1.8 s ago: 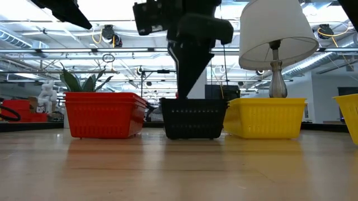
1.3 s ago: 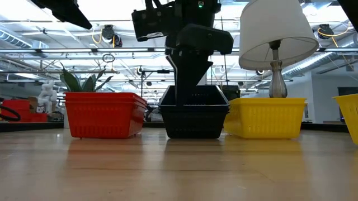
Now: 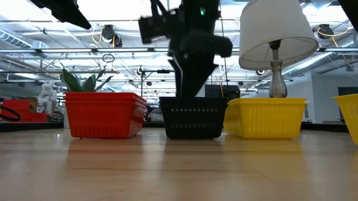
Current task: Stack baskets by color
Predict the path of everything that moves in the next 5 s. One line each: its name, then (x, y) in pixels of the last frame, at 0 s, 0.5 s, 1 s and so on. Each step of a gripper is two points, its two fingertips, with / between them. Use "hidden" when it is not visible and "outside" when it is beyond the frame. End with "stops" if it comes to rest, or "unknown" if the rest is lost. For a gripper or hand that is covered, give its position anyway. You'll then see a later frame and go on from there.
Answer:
black plastic basket: (194, 117) (186, 117) (177, 117) (179, 117) stops
robot's left gripper: (90, 28)/(86, 23) (90, 28)/(86, 24) (90, 28)/(86, 24) (90, 28)/(86, 24) (90, 28)/(86, 24) (75, 65)/(70, 63) (79, 99)/(77, 100) (89, 104)/(89, 104) (98, 109)/(98, 109) (101, 102)/(101, 102) (108, 67)/(108, 67)
robot's right gripper: (182, 108)/(179, 103) (173, 115)/(173, 114) (165, 113)/(165, 113) (166, 113)/(166, 113) (163, 113)/(165, 112) (166, 81)/(169, 81) (203, 14)/(198, 17) outside outside outside outside

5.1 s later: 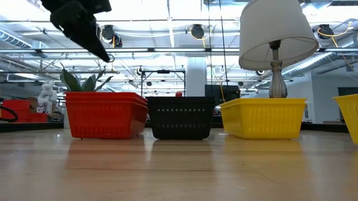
yellow plastic basket: (355, 117) (355, 117) (355, 117) (355, 117) (357, 112) (357, 81) (334, 38) (297, 32) (258, 35) (255, 57) (258, 77)
robot's left gripper: (109, 62)/(109, 62) (106, 60)/(106, 60) (106, 60)/(106, 59) (106, 59)/(106, 59) (107, 58)/(107, 58) (107, 58)/(107, 58) (107, 58)/(107, 58) (104, 36)/(103, 35) (97, 17)/(96, 16) (100, 15)/(100, 14) (100, 15)/(100, 14)
robot's right gripper: outside outside outside outside outside outside outside (320, 10)/(319, 10) (266, 24)/(266, 25) (265, 52)/(264, 52) (268, 72)/(268, 72)

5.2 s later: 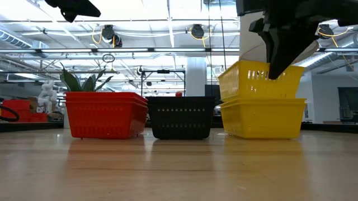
yellow plastic basket: (260, 84) (260, 85) (260, 87) (261, 98) (263, 113) stops
robot's left gripper: (100, 15)/(100, 14) (100, 15)/(100, 14) (100, 15)/(100, 14) (100, 15)/(100, 14) (100, 15)/(100, 14) (102, 10)/(102, 9) (102, 11)/(101, 9) (112, 5)/(112, 4) (115, 14)/(114, 13) (117, 15)/(117, 14) (107, 33)/(106, 32)
robot's right gripper: (269, 79)/(269, 79) (269, 82)/(269, 82) (268, 82)/(268, 82) (268, 83)/(265, 82) (264, 71)/(257, 70) outside outside outside (265, 13)/(265, 13) (271, 27)/(271, 27) (271, 37)/(271, 37)

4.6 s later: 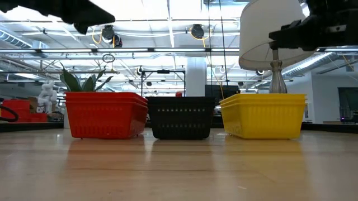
robot's left gripper: (115, 18)/(115, 17) (103, 37)/(103, 36) (91, 48)/(91, 47) (89, 58)/(88, 57) (88, 59)/(88, 59) (88, 59)/(87, 58) (88, 59)/(87, 58) (88, 59)/(87, 58) (87, 57)/(86, 57) (82, 43)/(81, 42) (85, 47)/(83, 46)
robot's right gripper: (271, 32)/(271, 32) (271, 37)/(271, 37) (272, 40)/(272, 40) (272, 42)/(272, 42) (275, 46)/(275, 46) (283, 39)/(283, 39) (287, 38)/(287, 38) (284, 41)/(284, 41) stops

